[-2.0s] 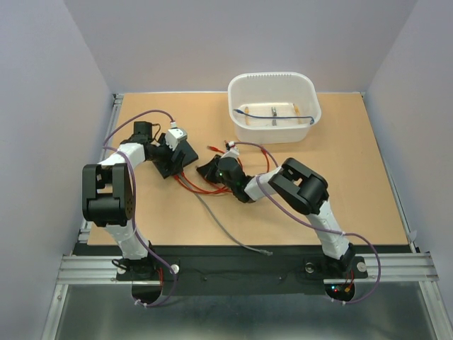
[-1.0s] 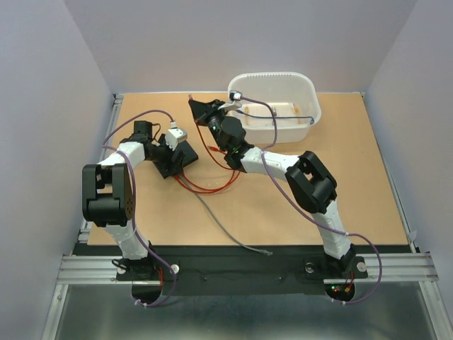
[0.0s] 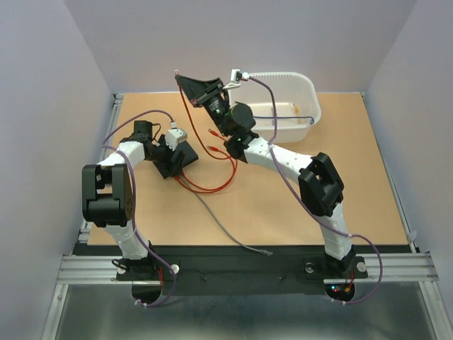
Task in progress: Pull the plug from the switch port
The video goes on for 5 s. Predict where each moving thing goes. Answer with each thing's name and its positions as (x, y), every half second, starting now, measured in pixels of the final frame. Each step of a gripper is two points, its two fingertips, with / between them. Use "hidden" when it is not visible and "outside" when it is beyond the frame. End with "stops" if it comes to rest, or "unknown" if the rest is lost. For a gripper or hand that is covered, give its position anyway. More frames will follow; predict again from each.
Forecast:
red ethernet cable: (202, 130) (188, 144) (180, 138) (190, 140) (215, 142) (243, 112) (271, 83) (272, 80) (275, 104) (282, 116) (282, 116)
robot's left gripper: (171, 161)/(182, 172) (171, 161)/(182, 173) (168, 160)/(180, 171) (174, 156)/(185, 171) (196, 173)/(203, 191) (201, 177)/(208, 195) (200, 161)/(209, 179) (201, 159)/(210, 177) (201, 159)/(210, 177) (191, 147)/(203, 165) (144, 142)/(162, 152)
robot's right gripper: (175, 78)/(175, 78) (151, 110)/(151, 110) (146, 101)/(146, 101) (157, 100)/(157, 100) (192, 85)/(192, 85) (216, 84)/(216, 84) (261, 6)/(261, 6) (272, 20)/(272, 20) (251, 75)/(256, 74) (247, 59)/(262, 58) (185, 135)/(197, 131)

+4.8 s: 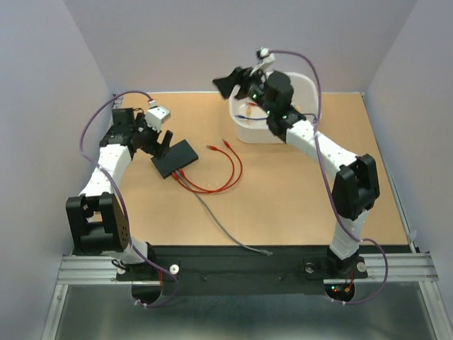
robot's left gripper: (153, 137)/(171, 150) (145, 150)/(163, 158) (147, 153)/(164, 161) (151, 154)/(167, 162) (152, 154)/(168, 162) (153, 154)/(169, 162) (153, 154)/(169, 162) (153, 153)/(169, 162) (150, 155)/(166, 164) stops
robot's right gripper: (213, 81)/(228, 77) (188, 173)/(198, 173) (182, 172)/(188, 175) (180, 167)/(184, 170) (181, 167)/(182, 169) (180, 167)/(182, 169) (179, 167)/(181, 168) stops

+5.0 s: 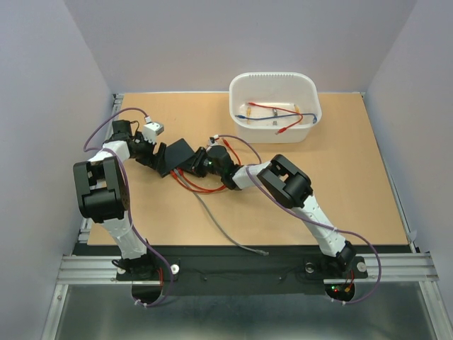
black network switch: (173, 157) (173, 157) (174, 158) (176, 162) (175, 164) (178, 160) (183, 154) stops
red ethernet cable: (213, 172) (213, 172) (214, 173) (211, 180) (207, 186) (215, 180) (221, 169) stops
red ethernet cable: (214, 174) (214, 174) (214, 174) (213, 181) (210, 186) (217, 181) (223, 169) stops
grey ethernet cable: (216, 220) (216, 220) (216, 221) (213, 227) (211, 229) (215, 225) (222, 219) stops
robot's left gripper: (151, 157)/(166, 165) (151, 156)/(166, 165) (152, 156)/(167, 165) (154, 159)/(168, 168) (154, 159)/(168, 168) (153, 154)/(165, 166) (149, 155)/(162, 164) (152, 155)/(166, 164) (166, 153)/(179, 166) (171, 153)/(183, 167) (172, 153)/(184, 166)
robot's right gripper: (177, 169)/(178, 170) (178, 169)/(178, 169) (178, 169)/(180, 171) (178, 175)/(182, 180) (174, 176)/(179, 182) (178, 168)/(182, 173) (186, 162)/(189, 166) (187, 164)/(189, 165) (189, 165)/(191, 168) (192, 167)/(193, 170) (193, 169)/(193, 170)

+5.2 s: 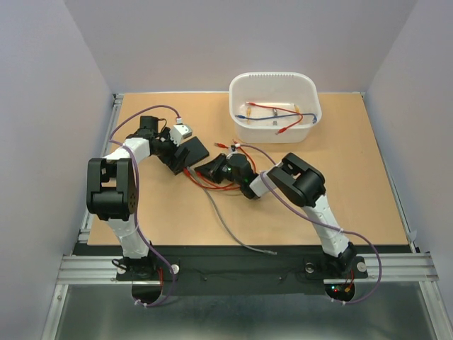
red ethernet cable: (226, 171) (235, 175) (233, 174) (232, 155) (231, 124) (251, 94) (272, 109) (266, 118) stops
robot's left gripper: (172, 153)/(184, 166) (171, 152)/(184, 166) (171, 152)/(184, 166) (171, 152)/(184, 166) (171, 152)/(184, 166) (171, 152)/(184, 166) (171, 152)/(184, 165) (171, 155)/(184, 168) (159, 155)/(173, 166) (161, 155)/(176, 165) (163, 155)/(178, 165)
robot's right gripper: (196, 172)/(196, 172) (204, 179)/(204, 179) (201, 170)/(201, 170) (197, 150)/(197, 150) (187, 116)/(187, 116) (213, 47)/(213, 47) (240, 86)/(245, 85) (239, 80)/(256, 81) (192, 163)/(203, 164) (190, 165)/(197, 168) (186, 167)/(191, 170)

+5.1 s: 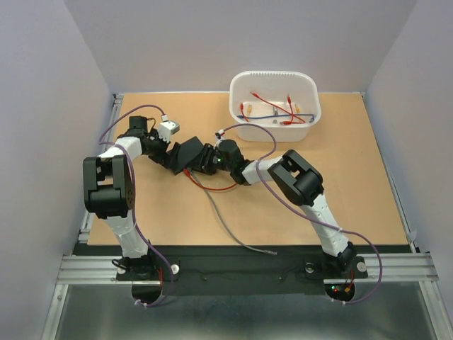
black network switch: (187, 155) (187, 155) (187, 155) (187, 155) (189, 156) (192, 158) (194, 159) stops
red ethernet cable: (222, 173) (222, 173) (222, 173) (222, 172) (222, 174) (223, 178) (223, 180) (224, 181) (223, 184) stops
grey ethernet cable: (224, 220) (224, 220) (224, 220) (224, 220) (224, 223) (224, 225) (225, 227) (225, 228) (225, 229) (231, 231) (236, 226)
robot's left gripper: (164, 154)/(178, 164) (164, 154)/(178, 164) (164, 154)/(178, 164) (164, 153)/(179, 163) (167, 153)/(181, 164) (173, 153)/(186, 165) (177, 160)/(186, 177) (172, 161)/(181, 178) (174, 163)/(185, 178) stops
robot's right gripper: (186, 167)/(190, 170) (188, 171)/(190, 173) (187, 169)/(189, 171) (188, 169)/(188, 169) (192, 170)/(192, 170) (194, 174)/(194, 174) (193, 175)/(194, 175) (195, 177)/(195, 177) (194, 179)/(194, 179) (201, 184)/(201, 184) (205, 174)/(205, 175)

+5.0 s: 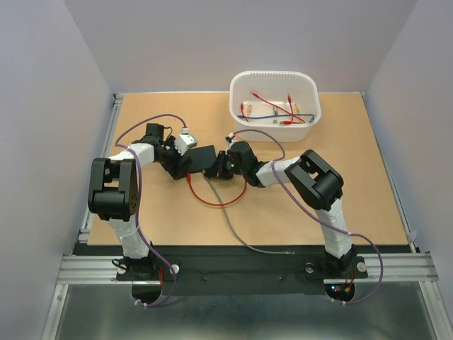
grey ethernet cable: (236, 226) (224, 195) (218, 158) (213, 121) (208, 85) (246, 48) (282, 78) (275, 108) stops
robot's left gripper: (175, 161)/(186, 175) (175, 161)/(187, 175) (175, 161)/(187, 175) (175, 161)/(186, 176) (176, 161)/(187, 176) (176, 162)/(187, 176) (176, 162)/(187, 177) (175, 160)/(187, 175) (175, 157)/(186, 173) (167, 145)/(181, 159) (167, 143)/(183, 151)
robot's right gripper: (205, 174)/(205, 174) (202, 130)/(202, 130) (206, 93)/(207, 93) (213, 63)/(213, 63) (219, 27)/(219, 27) outside (287, 56)/(287, 56) (268, 74)/(288, 82) (285, 70)/(306, 77) (235, 115)/(256, 111) (203, 180)/(217, 183)

